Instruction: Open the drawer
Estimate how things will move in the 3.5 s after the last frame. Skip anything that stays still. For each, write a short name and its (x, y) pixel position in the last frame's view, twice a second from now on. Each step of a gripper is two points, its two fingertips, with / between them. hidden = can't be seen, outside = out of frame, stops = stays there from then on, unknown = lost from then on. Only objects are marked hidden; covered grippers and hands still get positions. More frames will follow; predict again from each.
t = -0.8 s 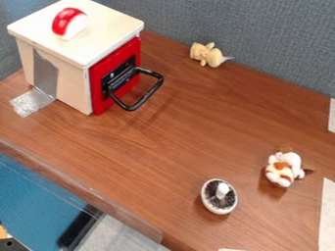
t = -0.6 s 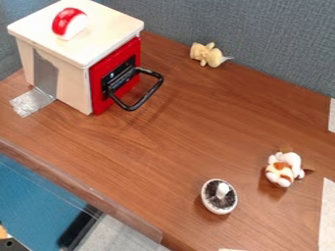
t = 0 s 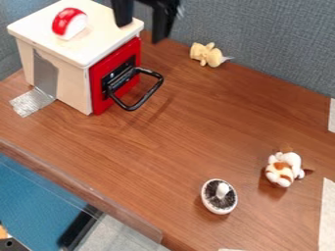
wooden drawer with red front: (88, 62) (88, 62) (88, 62) (88, 62) (98, 67) (111, 73) (124, 80) (129, 83)
black robot gripper: (122, 26)/(157, 42) (133, 72)/(167, 89) (135, 86)/(162, 103) (136, 100)/(157, 118) (148, 110)/(161, 120) (163, 118)/(170, 122) (178, 124)/(185, 128) (182, 120)/(200, 129)

